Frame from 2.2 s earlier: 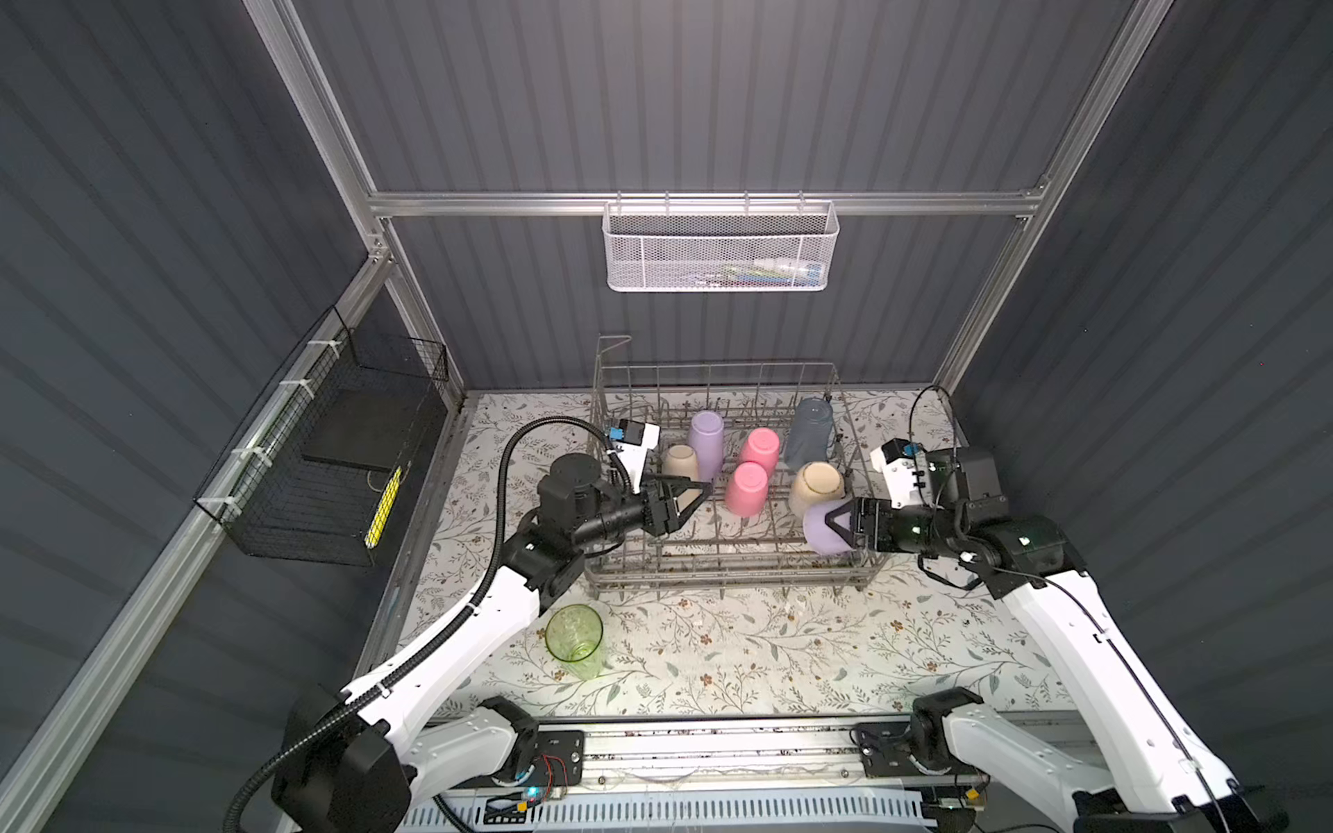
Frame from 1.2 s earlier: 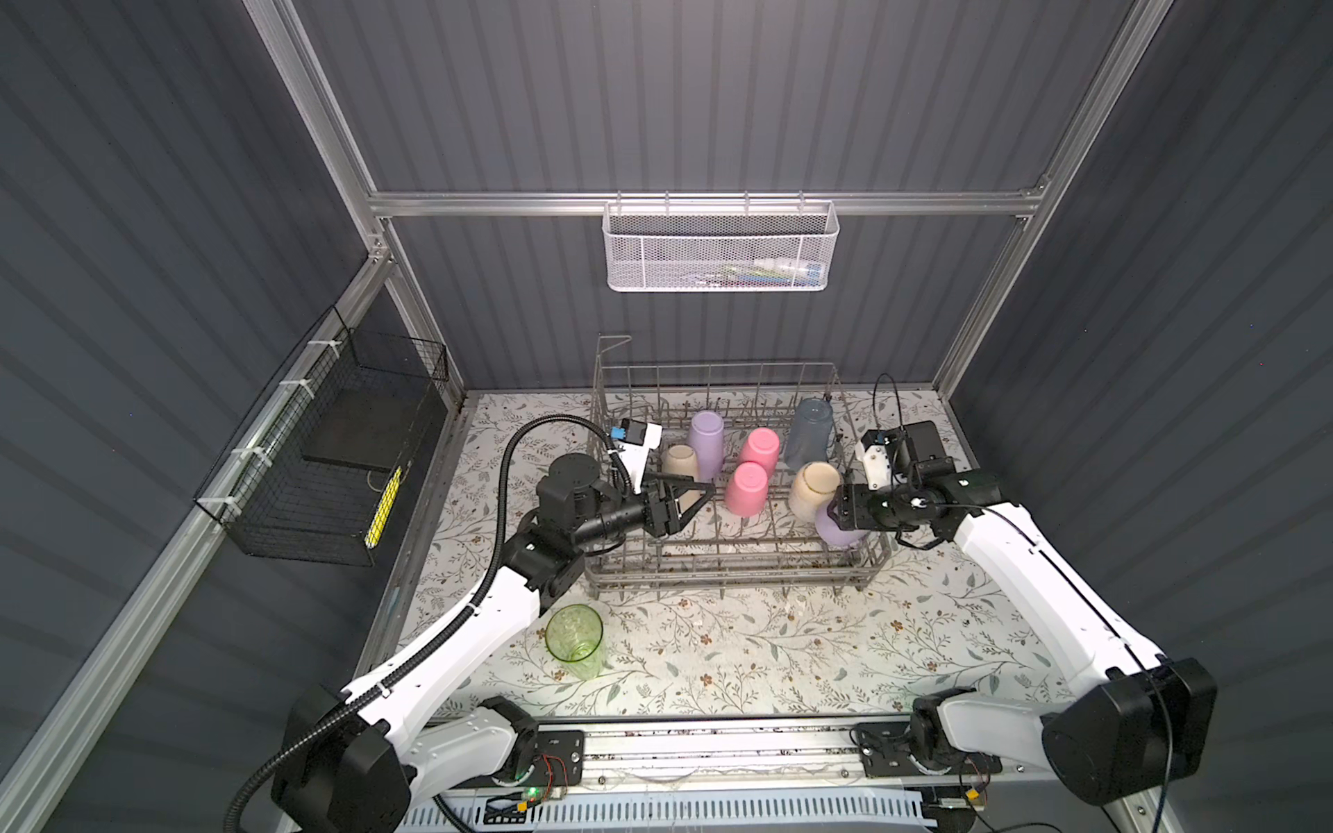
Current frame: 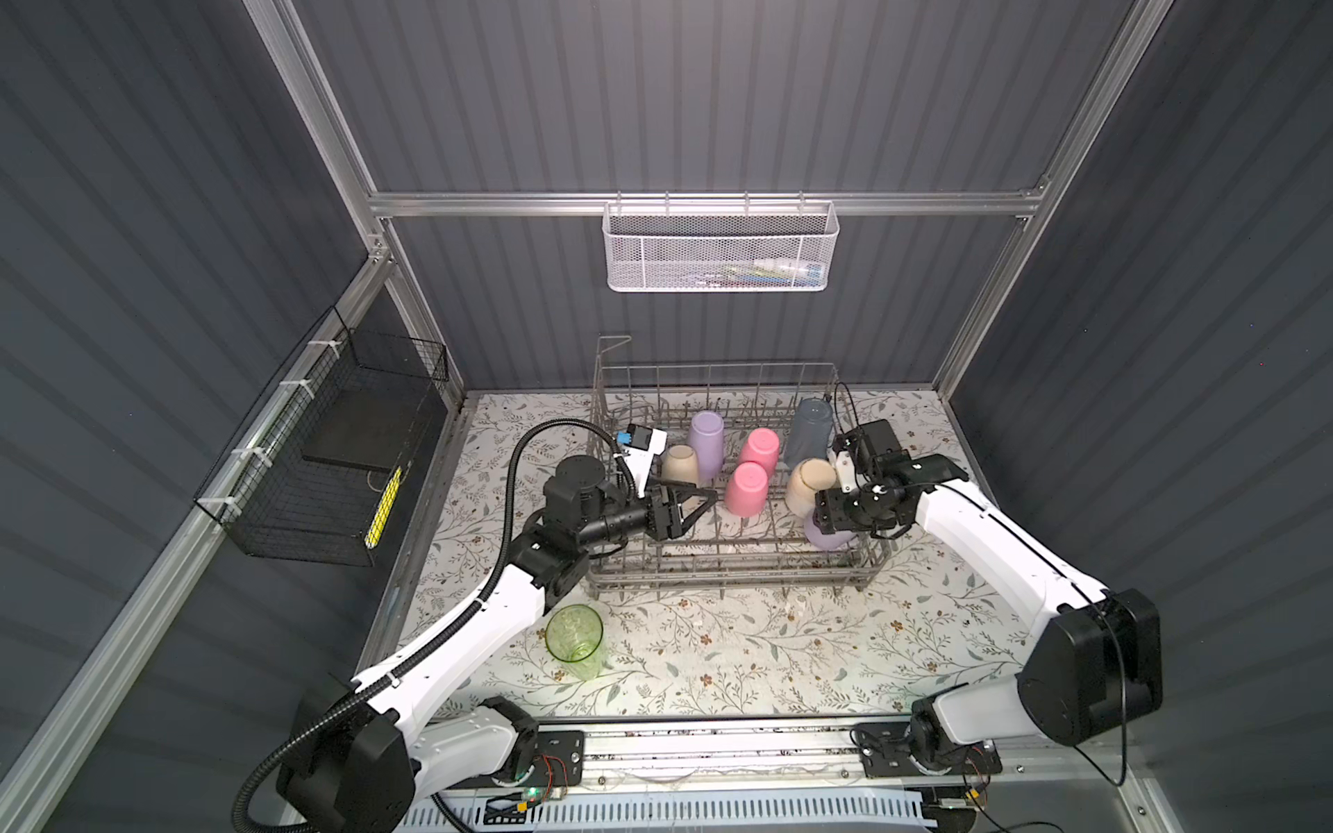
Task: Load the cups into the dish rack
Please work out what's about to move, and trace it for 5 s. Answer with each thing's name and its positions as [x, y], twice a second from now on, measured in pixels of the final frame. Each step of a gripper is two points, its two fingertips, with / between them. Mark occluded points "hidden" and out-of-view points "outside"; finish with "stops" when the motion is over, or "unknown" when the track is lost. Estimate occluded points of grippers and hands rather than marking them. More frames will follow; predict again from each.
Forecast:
robot's right gripper: [816, 516]/[852, 513] [814, 523]/[850, 518] [809, 523]/[855, 518] [819, 515]/[869, 510] [856, 540]/[859, 540] [842, 545]/[846, 545] [838, 521]/[844, 521] [832, 515]/[838, 515] [823, 507]/[865, 507] [810, 517]/[856, 517] [811, 520]/[850, 520]

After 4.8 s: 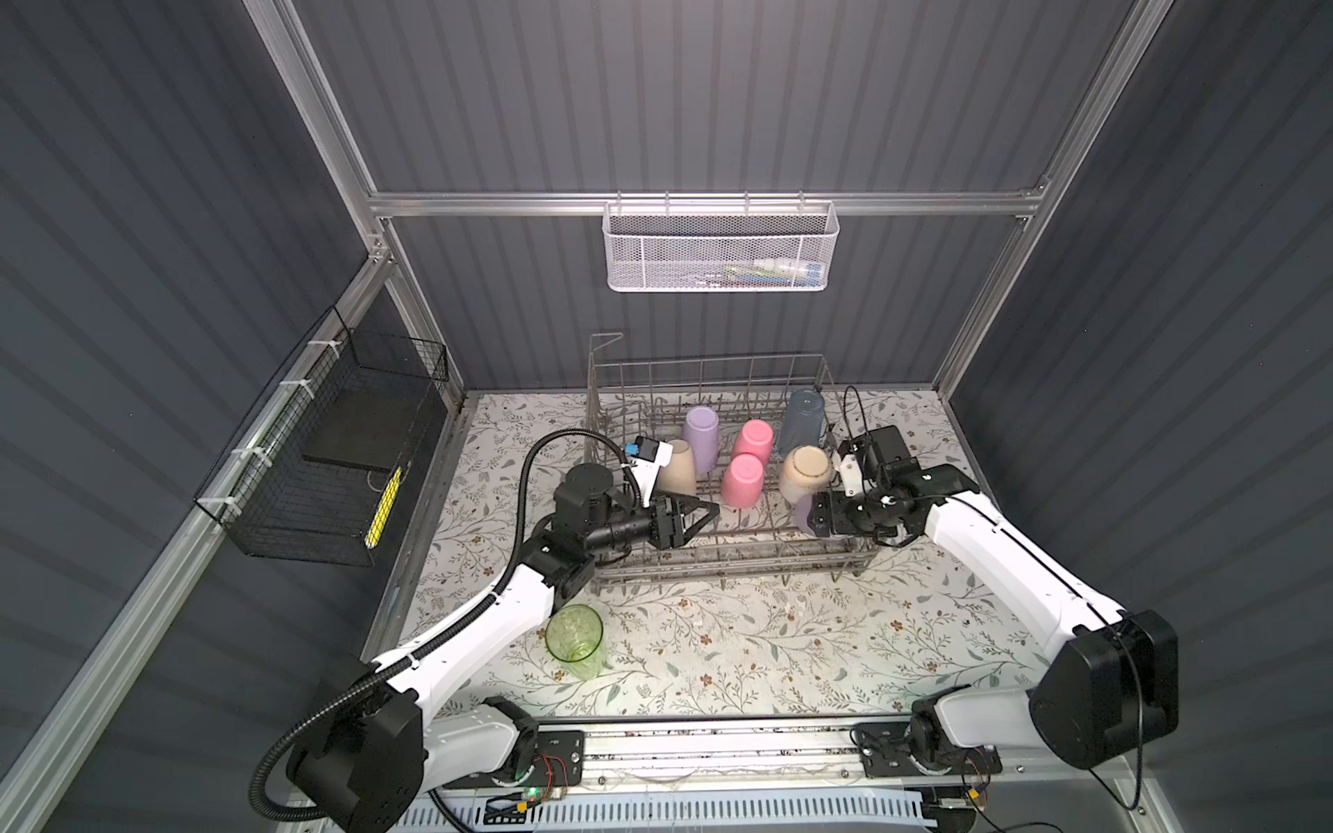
robot's left gripper: [700, 501]/[717, 508] [700, 501]/[717, 508] [699, 502]/[717, 509] [698, 505]/[715, 512] [698, 506]/[715, 513] [698, 506]/[715, 513] [698, 506]/[715, 512] [699, 505]/[716, 512] [698, 508]/[715, 514] [697, 508]/[715, 514] [629, 481]/[660, 484]
robot's right gripper: [809, 518]/[853, 518] [820, 521]/[849, 520] [828, 504]/[849, 503] [826, 499]/[859, 498] [821, 508]/[864, 507] [810, 511]/[850, 511] [817, 510]/[848, 510] [818, 505]/[848, 506] [818, 504]/[847, 504] [822, 494]/[853, 495] [823, 478]/[855, 477]

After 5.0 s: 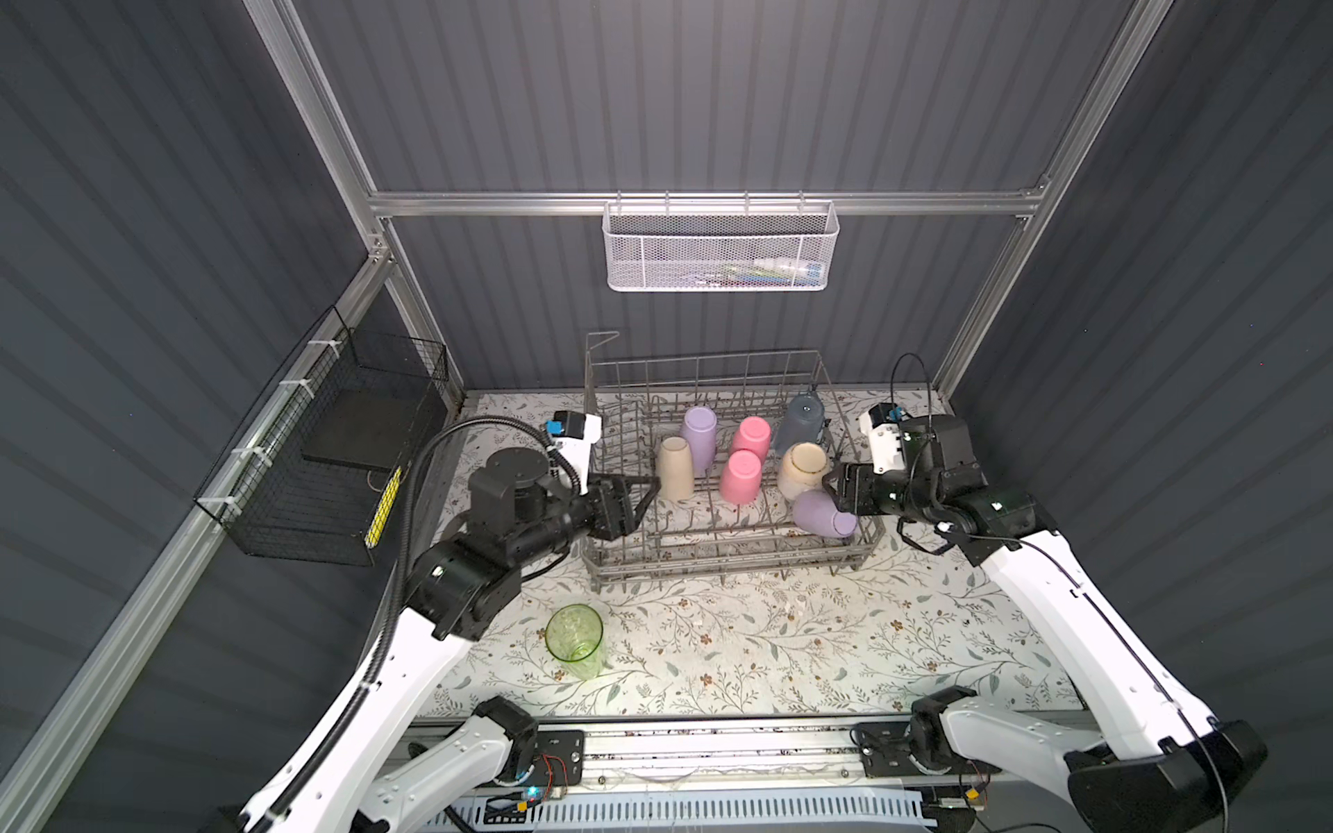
translucent green cup: [577, 639] [577, 639] [577, 639] [577, 639] [577, 639] hidden [594, 621] [634, 586] [684, 520] [700, 484] [719, 482]
robot's left gripper: [629, 481]/[660, 484] [566, 590]/[604, 584] [571, 628]/[606, 622] [590, 634]/[623, 633] [586, 635]/[607, 633] [593, 636]/[596, 636] [595, 619]/[598, 618] [639, 599]/[641, 600] [677, 525]/[679, 526] [704, 499]/[705, 500] [711, 492]/[712, 493]
robot's right gripper: [823, 478]/[855, 477] [812, 487]/[845, 486] [807, 494]/[840, 493] [807, 500]/[841, 498] [806, 505]/[841, 503] [807, 503]/[842, 502] [813, 495]/[849, 494] [807, 491]/[844, 491] [780, 489]/[797, 484] [779, 504]/[783, 497] [781, 500]/[781, 498]

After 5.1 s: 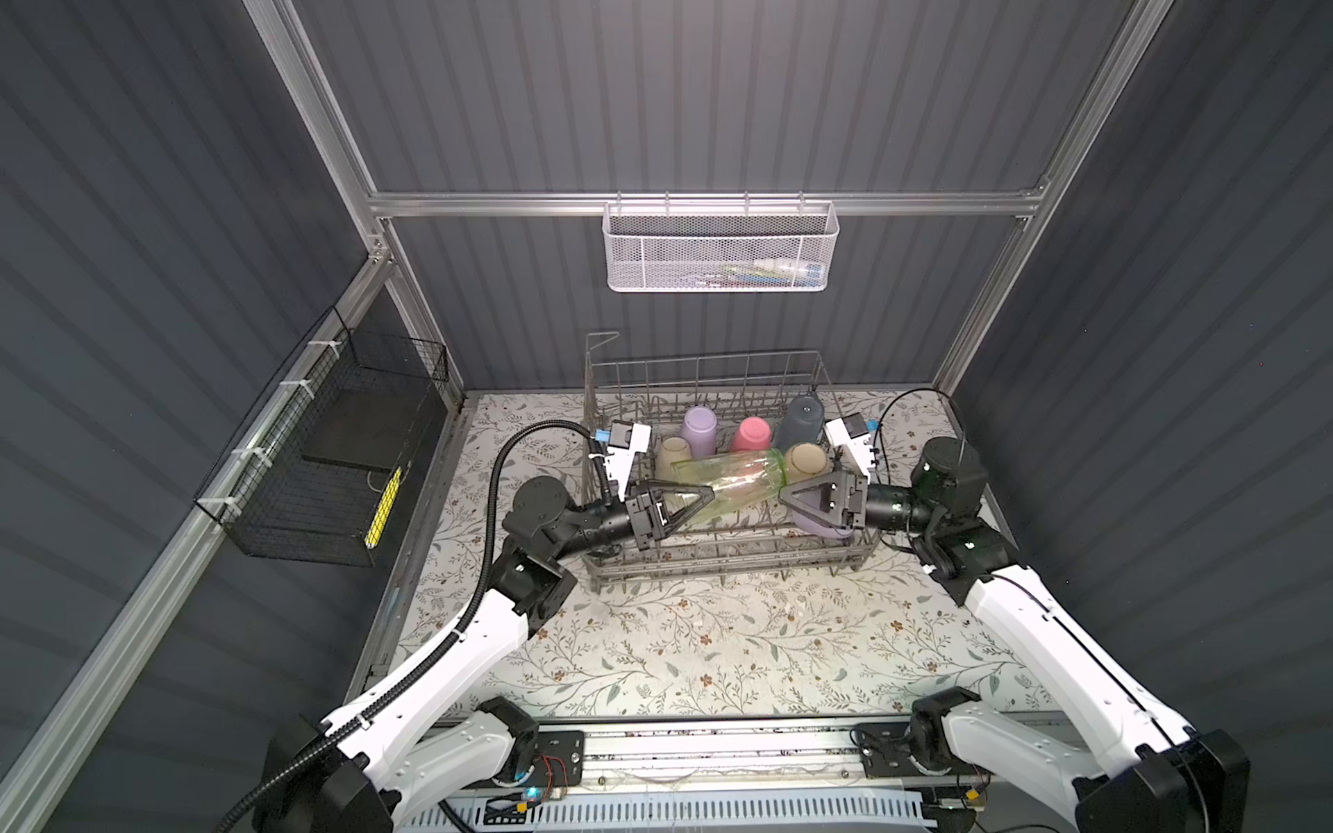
translucent green cup: [723, 483] [735, 491] [742, 494] [742, 496] [742, 496] [748, 491] [773, 487] [797, 494] [790, 497] [774, 501] [762, 504]
robot's left gripper: [712, 492]/[712, 493] [718, 496]/[718, 497] [722, 499]/[722, 500] [723, 500]/[724, 501] [723, 500]/[723, 501] [717, 499]/[720, 505] [698, 501]/[703, 507] [686, 508]/[694, 513] stops
robot's right gripper: [780, 498]/[779, 496] [777, 486]/[773, 488] [766, 484]/[762, 488] [757, 487]/[753, 491] [757, 485]/[753, 488] [763, 481]/[760, 485] [793, 477]/[797, 480] [806, 476]/[828, 481] [789, 478]/[817, 480] [772, 479]/[801, 479] [757, 483]/[786, 481]

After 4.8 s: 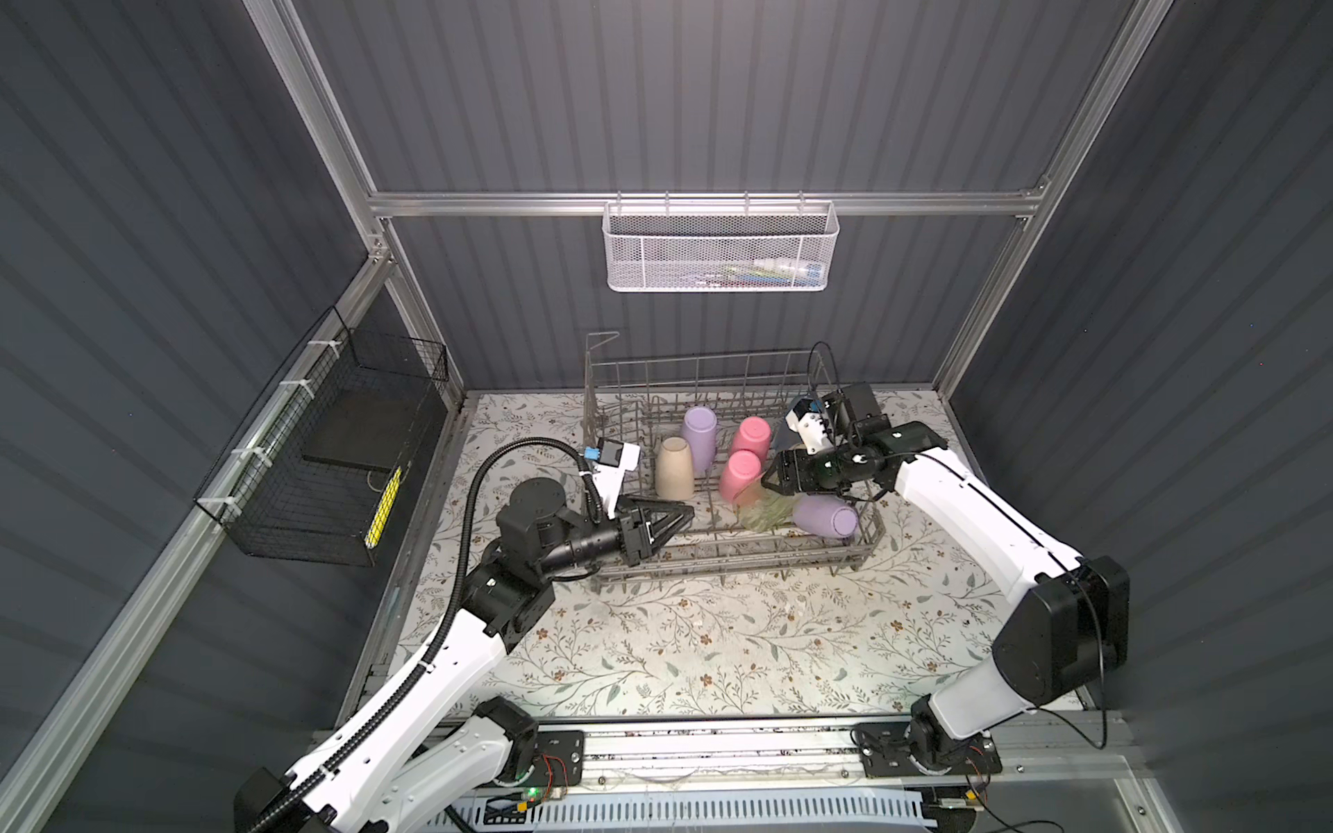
robot's left gripper: [684, 506]/[692, 511] [682, 505]/[690, 510] [682, 506]/[689, 511] [683, 508]/[690, 512] [683, 508]/[690, 512] [685, 509]/[692, 512] [686, 509]/[693, 512] [686, 511]/[692, 514] [668, 500]/[680, 503] [542, 450]/[568, 445] [481, 495]/[522, 477]
robot's right gripper: [765, 480]/[794, 479] [749, 489]/[780, 484] [738, 497]/[769, 490] [733, 501]/[774, 493] [751, 481]/[797, 472] [806, 494]/[856, 493] [820, 510]/[869, 513] [815, 512]/[862, 516] [839, 493]/[888, 500] [882, 476]/[931, 492] [895, 468]/[942, 488]

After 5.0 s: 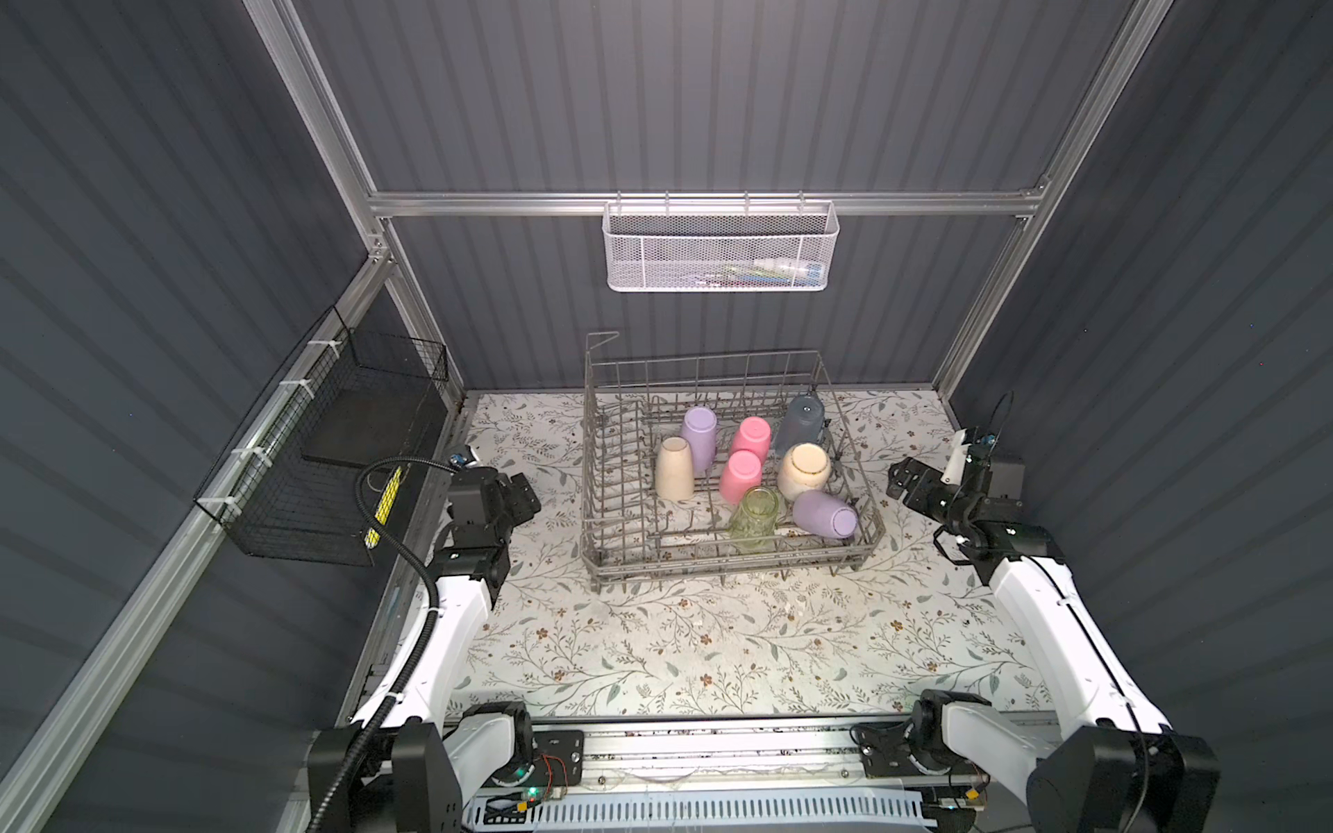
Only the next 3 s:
robot's left gripper: [479, 498]/[520, 479] [484, 513]/[533, 495] [493, 520]/[541, 505] [511, 507]/[559, 499] stops

